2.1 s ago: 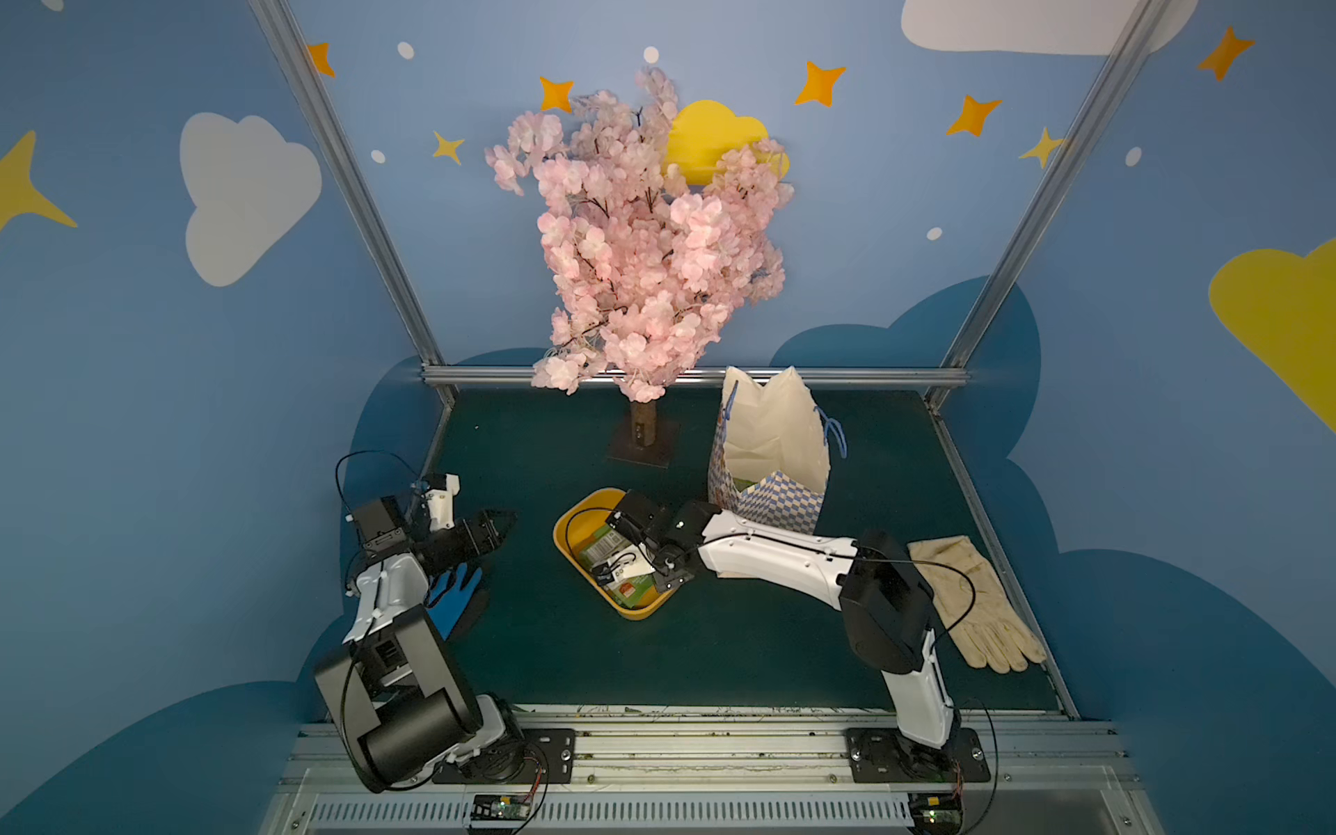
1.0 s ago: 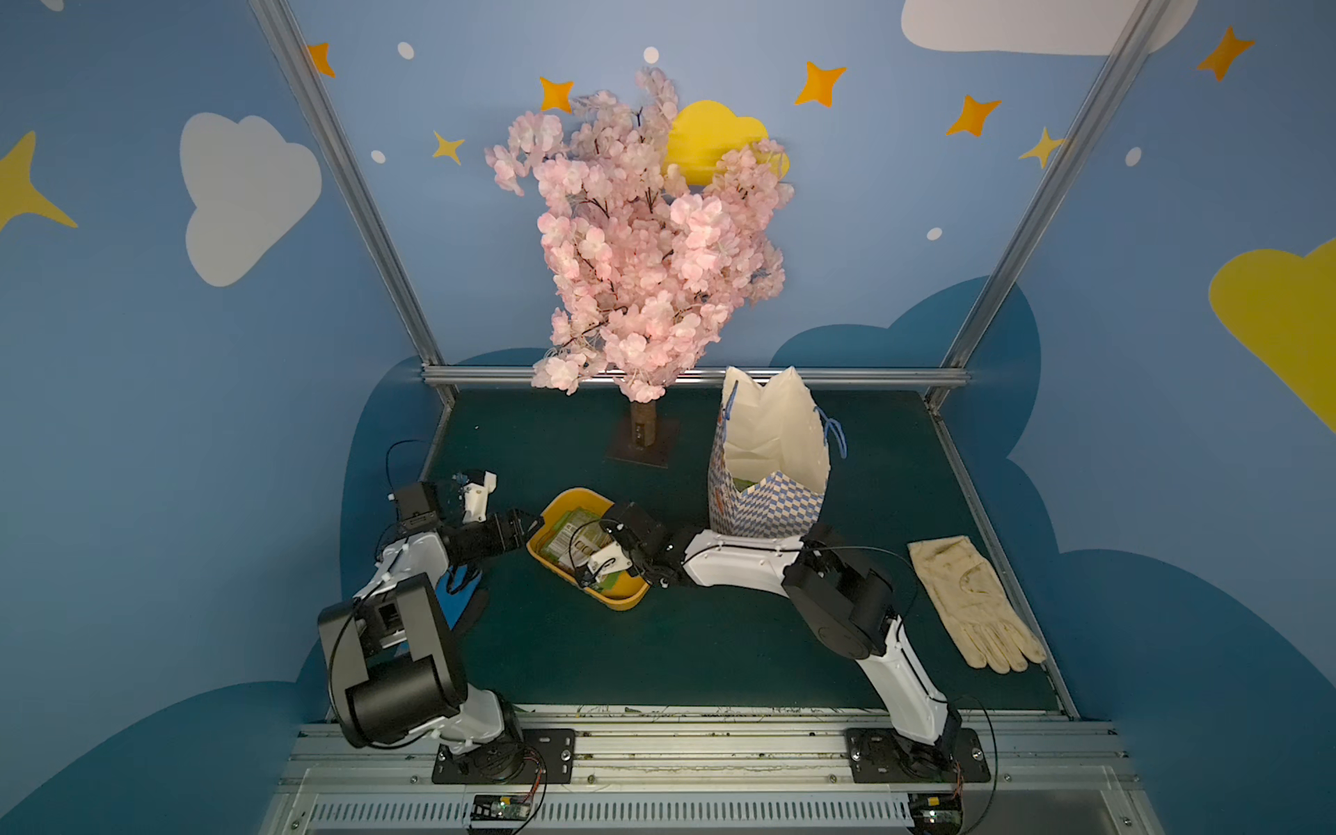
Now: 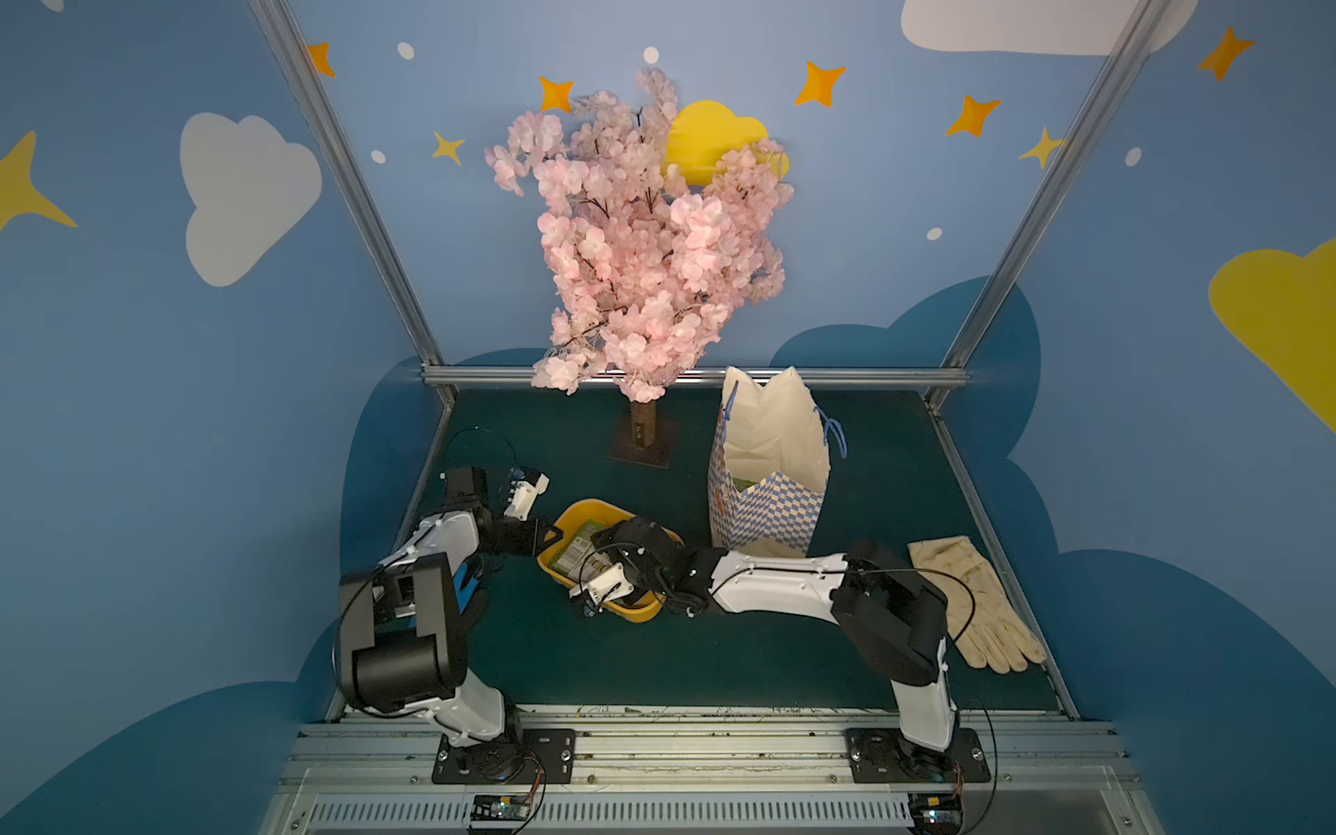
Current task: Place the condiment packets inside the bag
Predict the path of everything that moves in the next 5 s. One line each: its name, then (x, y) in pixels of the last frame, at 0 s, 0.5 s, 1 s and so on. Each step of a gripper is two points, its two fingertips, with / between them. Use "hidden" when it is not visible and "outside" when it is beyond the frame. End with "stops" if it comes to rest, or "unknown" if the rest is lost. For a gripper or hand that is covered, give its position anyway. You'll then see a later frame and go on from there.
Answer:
yellow tray: (609, 559) (620, 580) (624, 584) (624, 584) (627, 585) (629, 587) stops
green and orange condiment packet: (593, 555) (603, 566) (609, 568) (609, 566) (612, 566) (612, 566) (615, 567) (620, 565) (622, 507) (724, 401) (793, 380)
robot's left gripper: (558, 534)/(559, 534) (576, 533)/(577, 534) (582, 534)/(584, 535) (582, 534)/(584, 535) (583, 535)/(584, 536) (586, 536)/(587, 537) stops
robot's right gripper: (612, 569)/(594, 536) (634, 598)/(613, 561) (664, 623)/(638, 589) (642, 600)/(627, 581) (635, 586)/(628, 574) (640, 585)/(630, 563) (642, 585)/(631, 560) (628, 563)/(628, 562) (655, 499)/(655, 499) (762, 418)/(763, 418) (822, 396)/(822, 396)

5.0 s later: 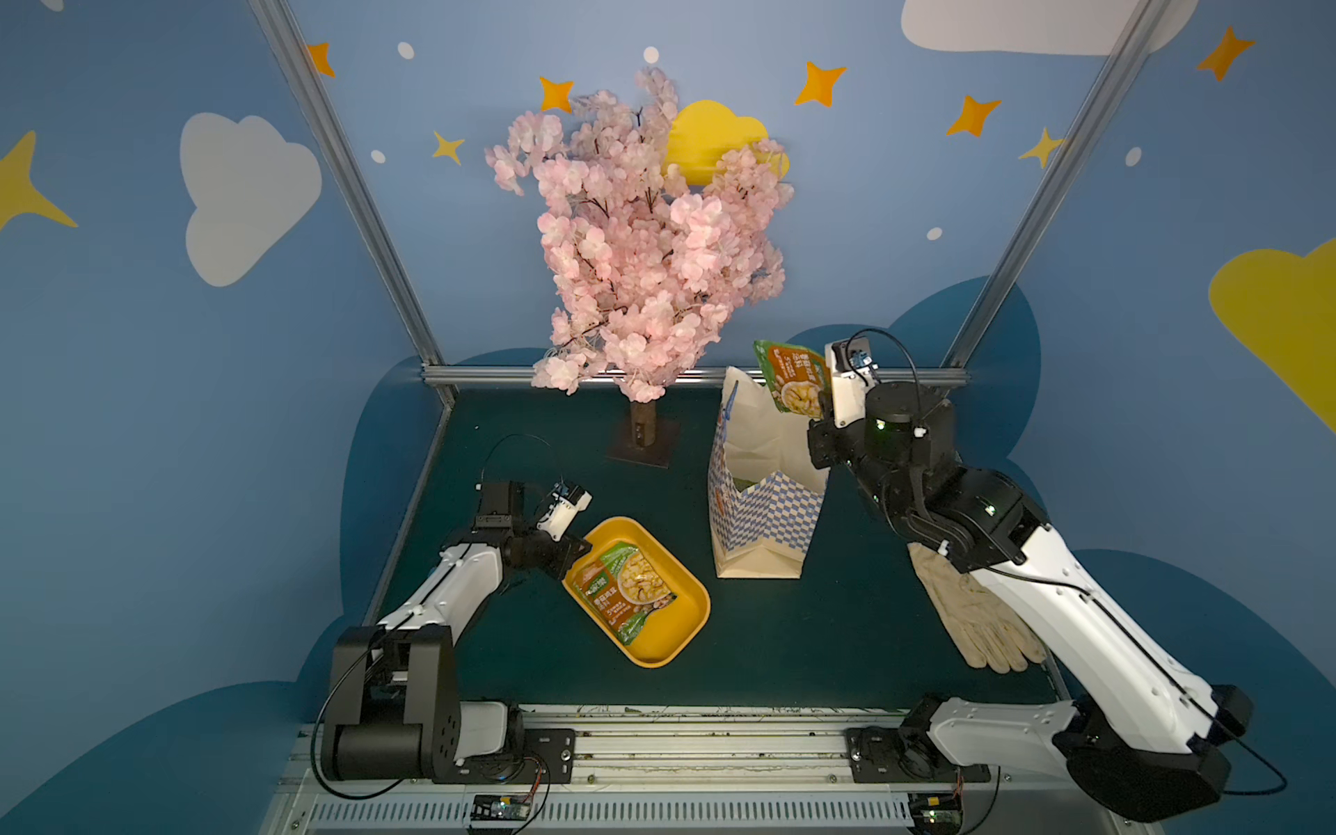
green and orange condiment packet: (793, 380) (771, 415) (764, 488) (764, 488) (764, 488) (764, 488) (764, 488) (764, 488) (764, 488) hidden (764, 488)
green and orange condiment packet: (626, 591) (626, 591) (626, 591) (625, 591) (623, 589) (622, 587) (624, 582) (622, 570) (633, 515) (733, 442) (802, 407)
robot's left gripper: (589, 546)/(590, 547) (589, 545)/(590, 546) (589, 543)/(590, 544) (590, 545)/(591, 546) (590, 545)/(592, 546) (591, 546)/(592, 547) (591, 546)/(592, 547) (590, 544)/(592, 545) (589, 546)/(590, 547) (602, 534)/(603, 535) (617, 522)/(618, 524)
robot's right gripper: (822, 396)/(822, 396) (784, 403)/(788, 402) (755, 417)/(787, 404) (677, 585)/(673, 542) (662, 628)/(645, 599) (663, 629)/(647, 604) (647, 616)/(636, 598) (643, 584)/(643, 584) (669, 527)/(669, 526) (747, 460)/(747, 460) (811, 426)/(812, 426)

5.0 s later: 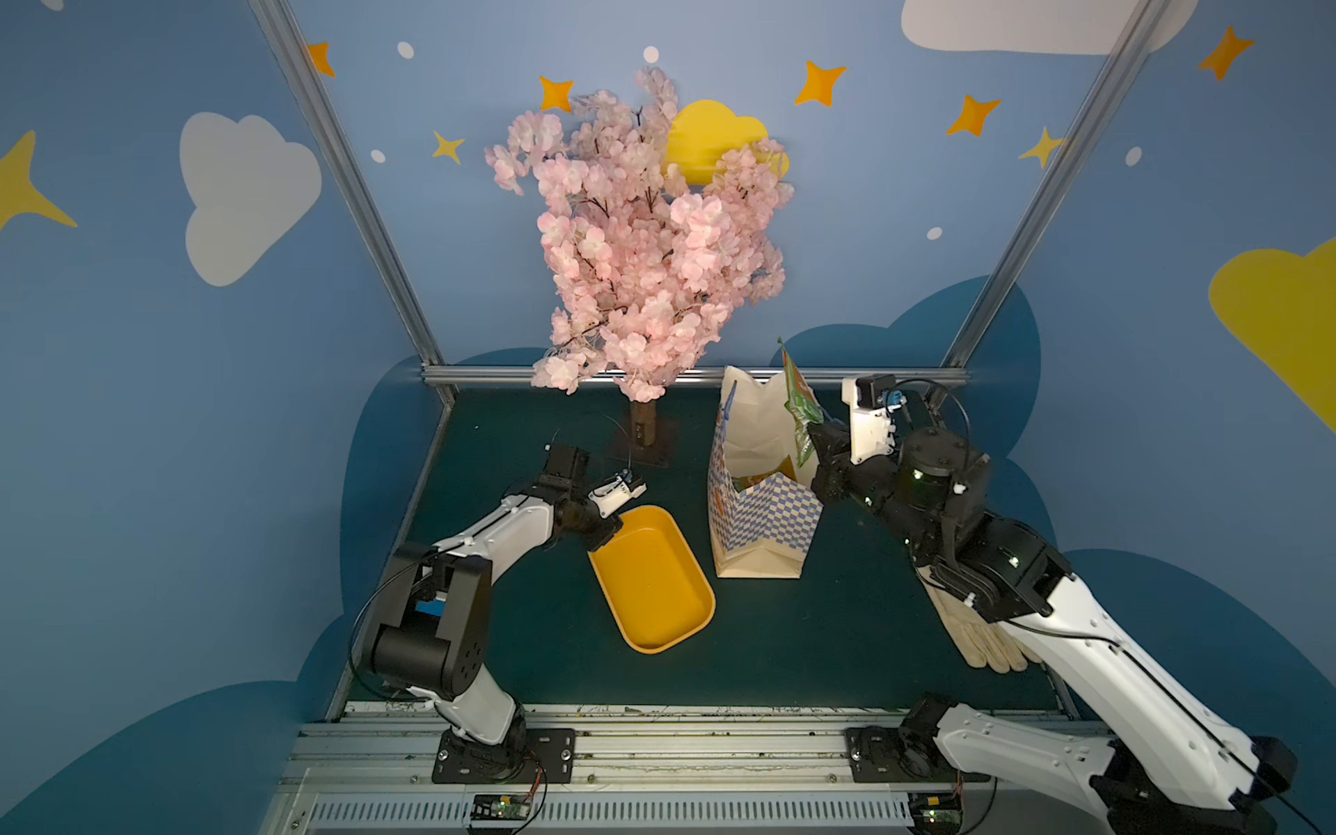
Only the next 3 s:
green and orange condiment packet: (802, 407) (779, 418) (769, 488) stops
robot's left gripper: (617, 522)/(618, 524) (579, 473)/(614, 508) (501, 475)/(553, 489) (522, 531)/(569, 535) (538, 516)/(586, 525) (533, 495)/(582, 501) (533, 498)/(582, 504)
robot's right gripper: (811, 426)/(812, 426) (785, 411)/(786, 411) (776, 402)/(835, 393) (880, 448)/(947, 458) (887, 536)/(941, 548) (867, 498)/(918, 504) (862, 502)/(912, 505)

